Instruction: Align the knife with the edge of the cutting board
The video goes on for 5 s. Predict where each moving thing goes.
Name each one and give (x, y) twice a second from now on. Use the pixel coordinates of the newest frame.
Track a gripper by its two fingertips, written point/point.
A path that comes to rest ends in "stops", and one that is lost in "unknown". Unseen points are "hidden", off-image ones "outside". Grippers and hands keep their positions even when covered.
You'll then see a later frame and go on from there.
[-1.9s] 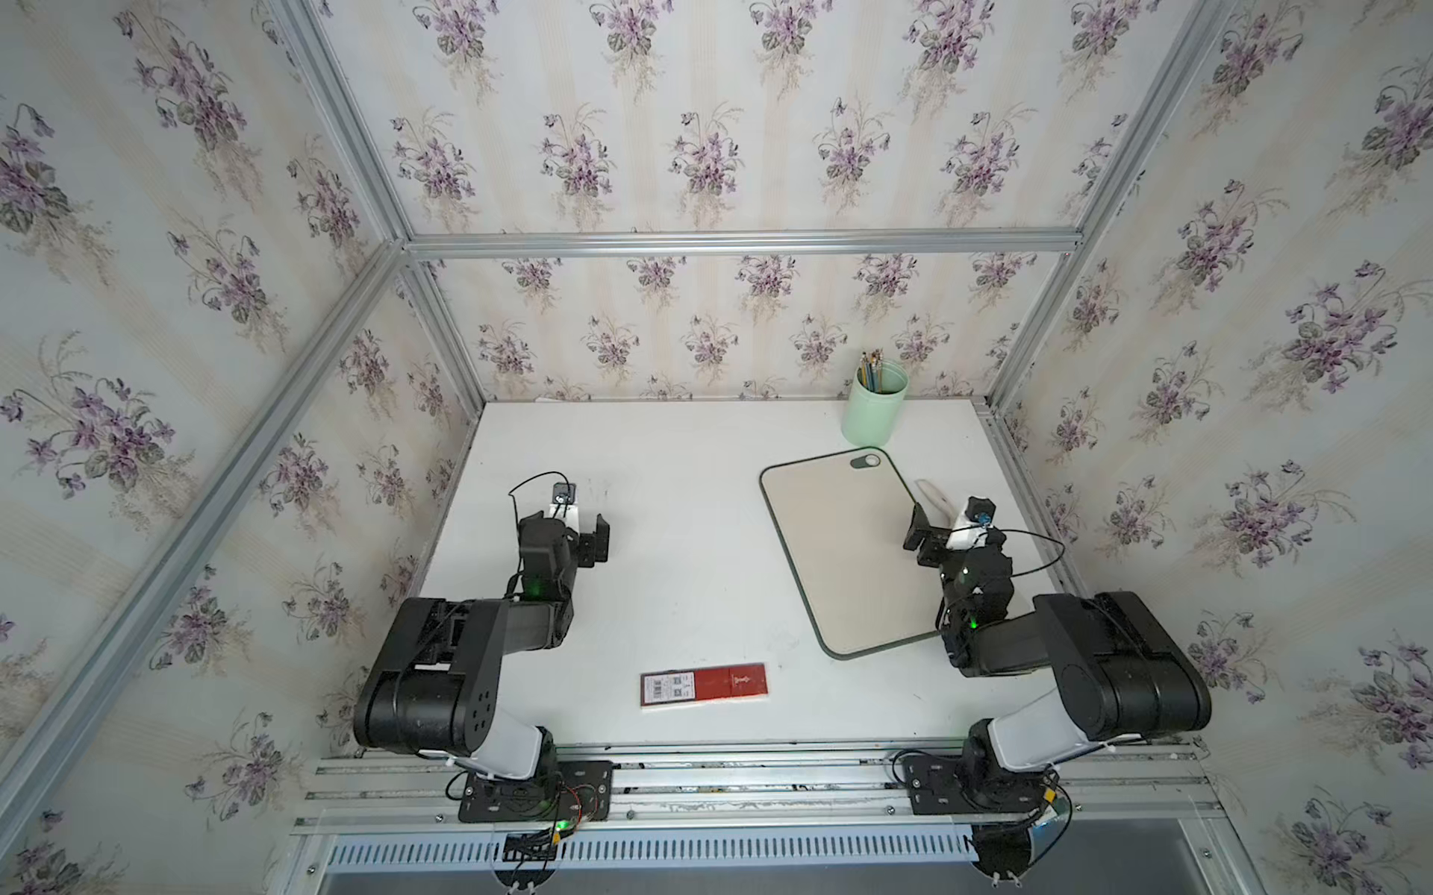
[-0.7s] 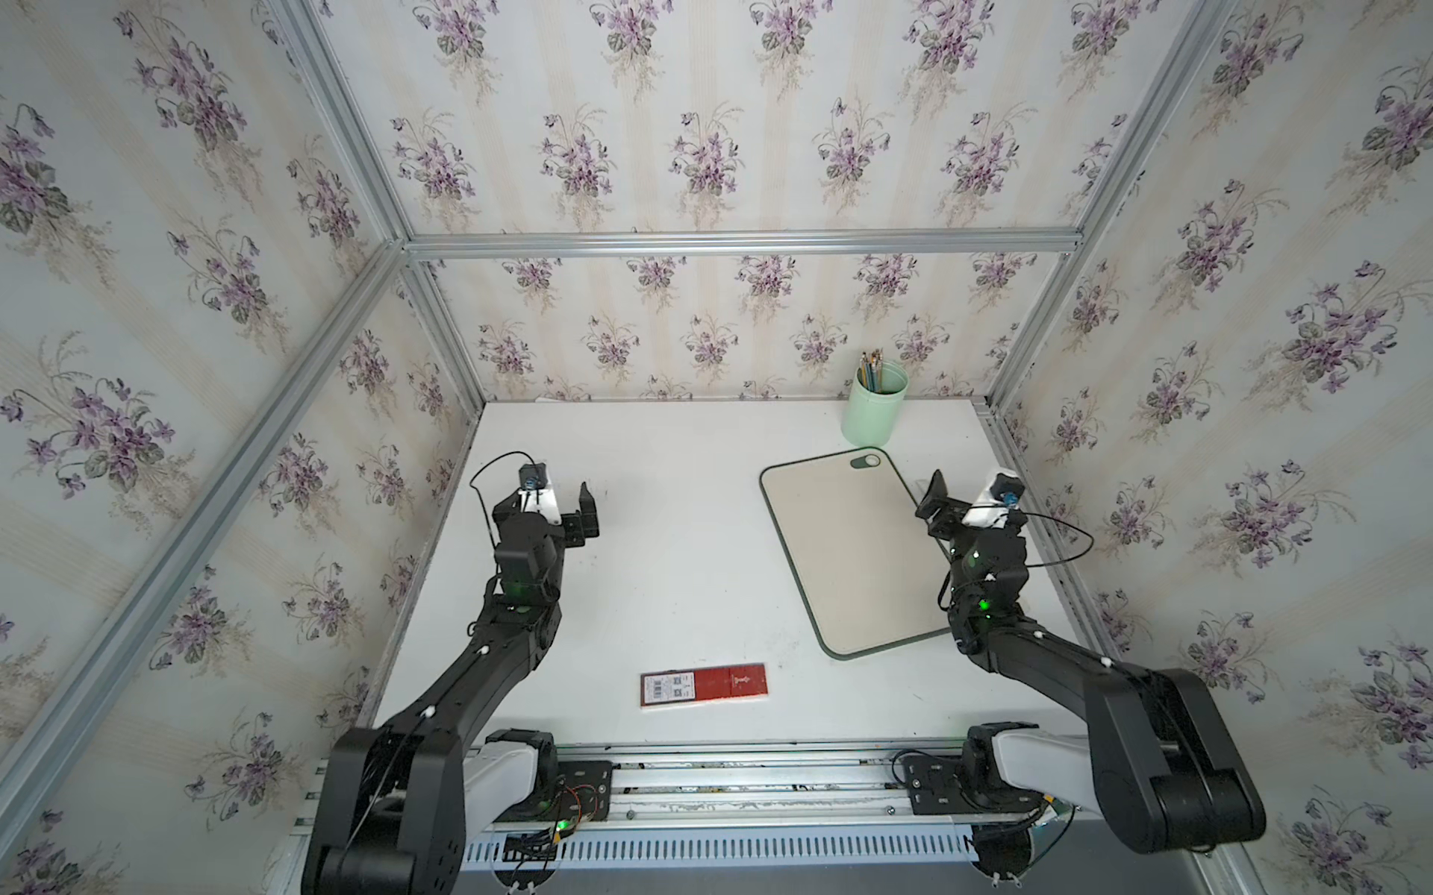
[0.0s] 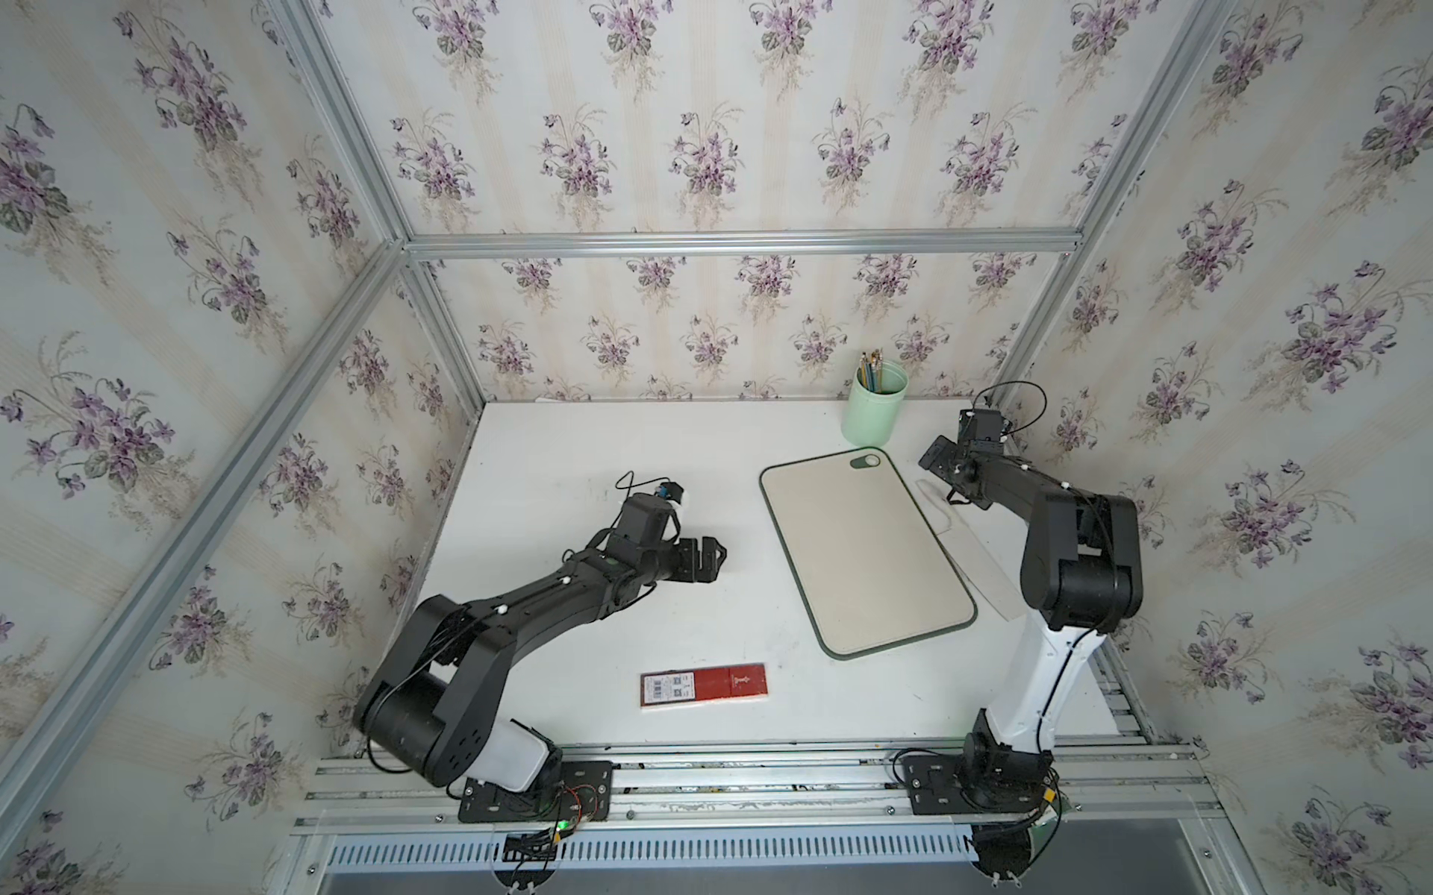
beige cutting board with green rim: (862, 550) (855, 553) (820, 559) (816, 561) (817, 560) (821, 556) (814, 562) (784, 591) (771, 604) (770, 606) (743, 599)
cream knife: (970, 550) (963, 549) (893, 530) (893, 532) (892, 529) (898, 532) (896, 530) (880, 521) (871, 515) (869, 512) (848, 492)
robot's left gripper: (678, 549)/(723, 552) (701, 572)/(746, 577) (684, 574)/(731, 576) (651, 585)/(700, 582) (649, 586)/(698, 583) (655, 580)/(703, 577) (659, 577)/(706, 574) (635, 596)/(685, 591) (604, 583)/(658, 575) (627, 590)/(678, 585) (629, 587)/(679, 581)
robot's right gripper: (936, 457)/(978, 485) (896, 474)/(931, 495) (818, 466)/(853, 476) (820, 459)/(867, 466) (792, 478)/(836, 488) (815, 482)/(861, 493) (815, 480)/(860, 490) (698, 502)/(736, 496) (729, 518)/(771, 513) (849, 561)/(901, 580) (816, 553)/(858, 571)

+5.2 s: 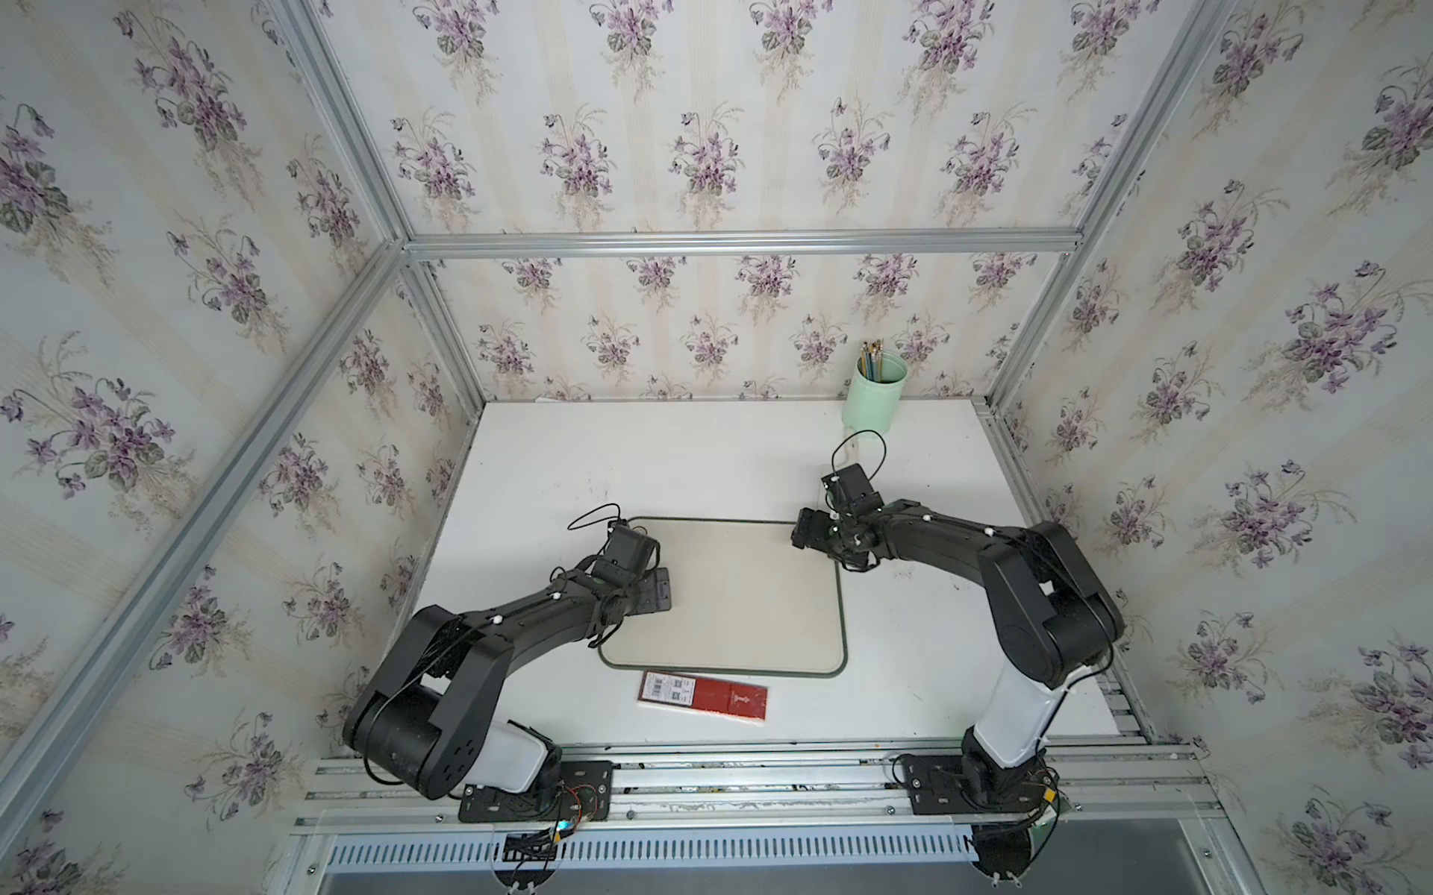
beige cutting board with green rim: (723, 593) (710, 582) (710, 582) (705, 577) stops
cream knife: (833, 477) (822, 465) (820, 465) (820, 465) (820, 465) (820, 465) (820, 465) (823, 465) (860, 523) (875, 546) (875, 546)
robot's left gripper: (612, 594)/(664, 588) (593, 591)/(645, 580) (596, 572)/(646, 558) (590, 570)/(639, 557) (589, 557)/(638, 544) (587, 555)/(635, 539) (580, 592)/(629, 574) stops
robot's right gripper: (790, 536)/(832, 550) (766, 525)/(810, 537) (780, 526)/(826, 535) (762, 542)/(805, 551) (760, 545)/(806, 554) (804, 460)/(850, 473) (819, 434)/(853, 452) (833, 438)/(864, 459) (870, 499)/(905, 523) (880, 507)/(920, 534) (854, 474)/(902, 458)

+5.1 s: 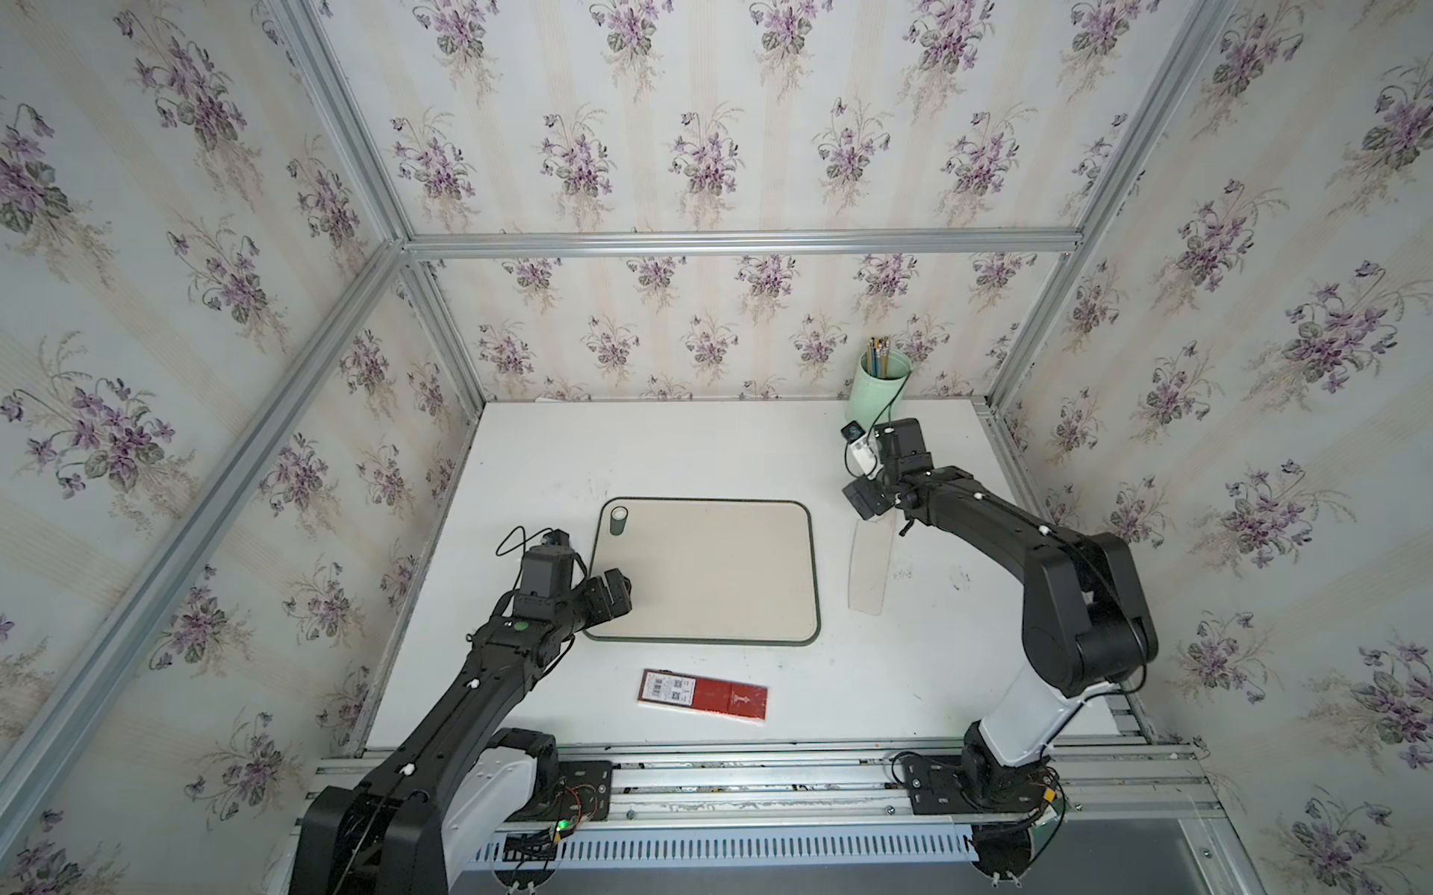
cream knife: (875, 546) (875, 546) (873, 546) (871, 546) (875, 534) (882, 515) (891, 503) (877, 525) stops
robot's left gripper: (580, 601)/(628, 584) (578, 600)/(627, 583) (576, 601)/(625, 585) (574, 600)/(624, 584) (573, 601)/(623, 585) (572, 600)/(622, 583) (572, 600)/(622, 584) (570, 601)/(620, 584) (570, 604)/(620, 587) (554, 582)/(604, 562) (578, 551)/(622, 532)
robot's right gripper: (859, 490)/(901, 459) (902, 517)/(907, 471) (903, 535)/(891, 495) (897, 543)/(880, 506) (899, 550)/(897, 522) (897, 547)/(912, 539) (894, 535)/(908, 536) (879, 558)/(901, 560) (867, 577)/(883, 578) stops

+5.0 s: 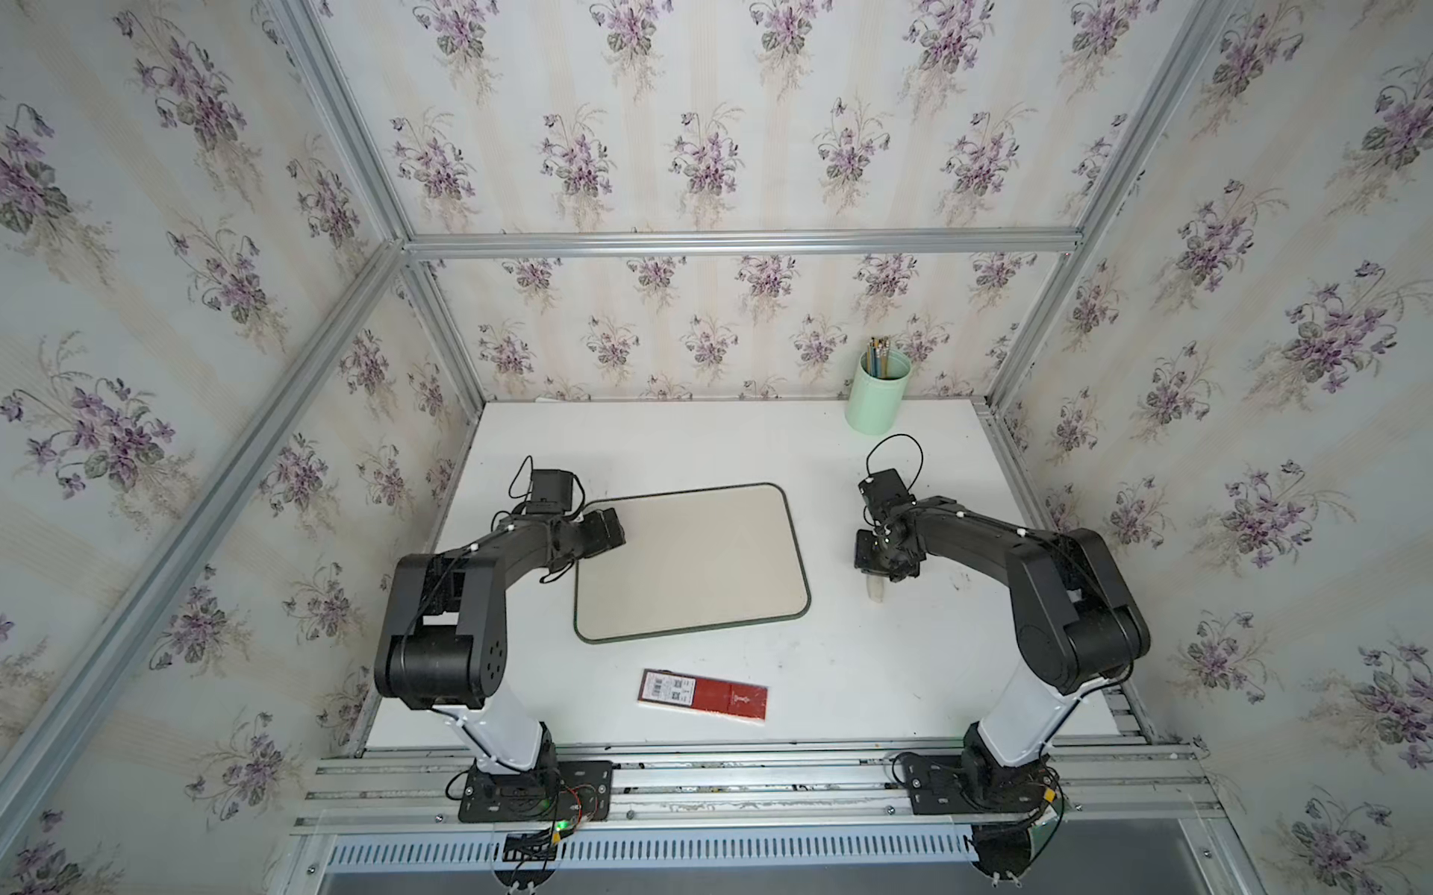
beige cutting board with green rim: (690, 559) (704, 556) (721, 555) stops
cream knife: (871, 528) (871, 526) (871, 521) (875, 521) (875, 526) (871, 551) (852, 576) (825, 585) (814, 593) (812, 603) (809, 605)
robot's left gripper: (578, 551)/(622, 532) (603, 540)/(645, 525) stops
robot's right gripper: (867, 566)/(881, 569) (866, 561)/(880, 564) (867, 555)/(881, 558) (869, 551)/(883, 554) (870, 556)/(882, 558) (870, 577)/(881, 579) (840, 605)/(852, 606) (813, 615)/(825, 614) (804, 628)/(816, 627) (799, 640)/(812, 639) (797, 642)/(809, 641)

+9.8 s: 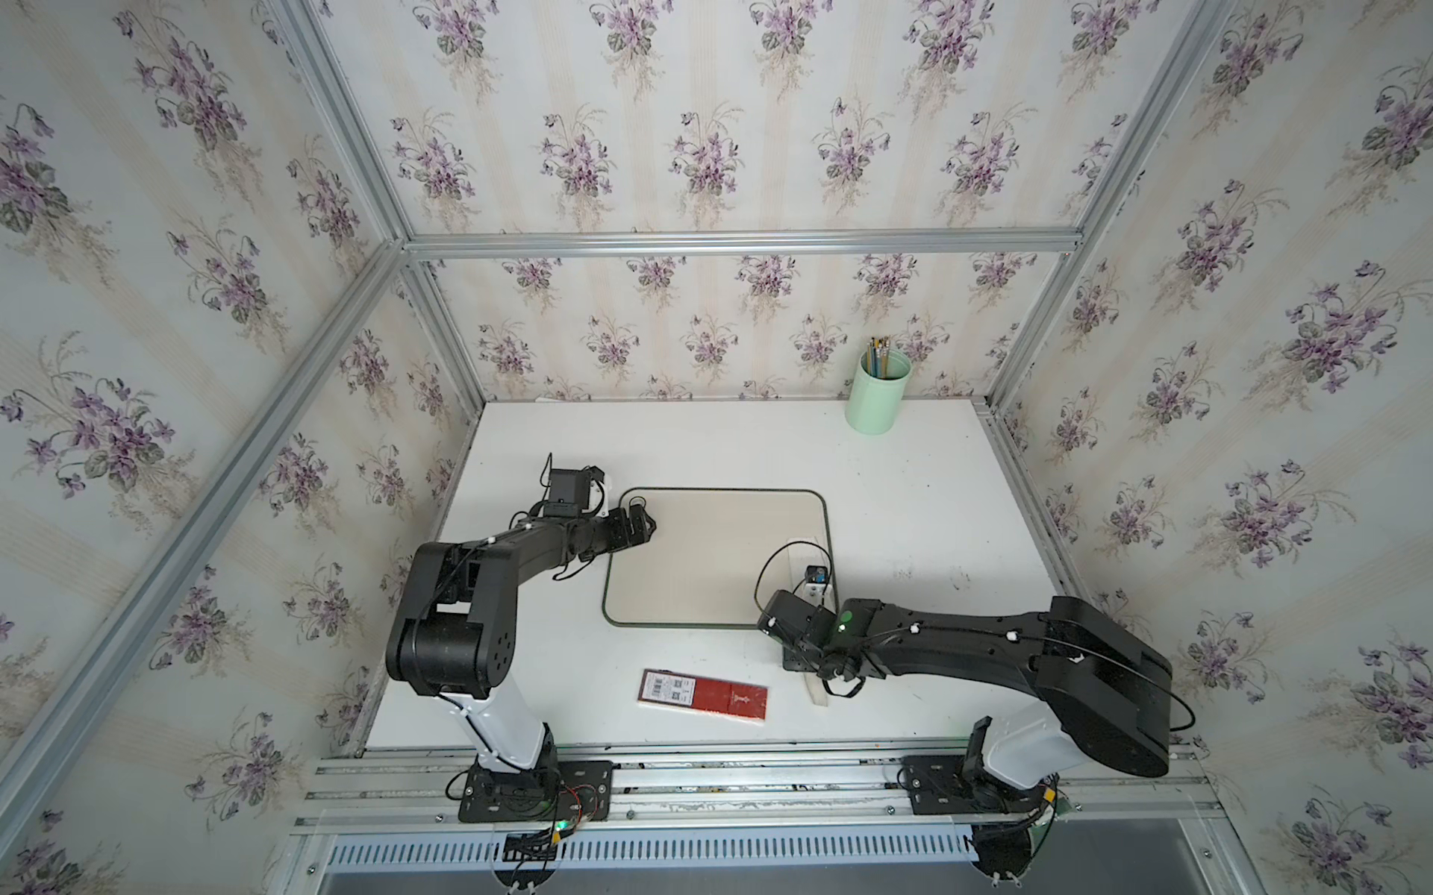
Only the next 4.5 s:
robot's left gripper: (614, 539)/(655, 526) (614, 539)/(655, 526) (614, 539)/(655, 526) (614, 539)/(655, 526) (614, 540)/(655, 527) (564, 535)/(614, 521) (522, 567)/(578, 557) (538, 512)/(592, 512) stops
robot's right gripper: (799, 643)/(813, 644) (798, 644)/(816, 645) (799, 647)/(813, 648) (789, 644)/(817, 647) (785, 633)/(822, 636) (856, 500)/(906, 507) (917, 553)/(976, 562) (931, 522)/(985, 533) (925, 504)/(982, 515) (924, 505)/(981, 515)

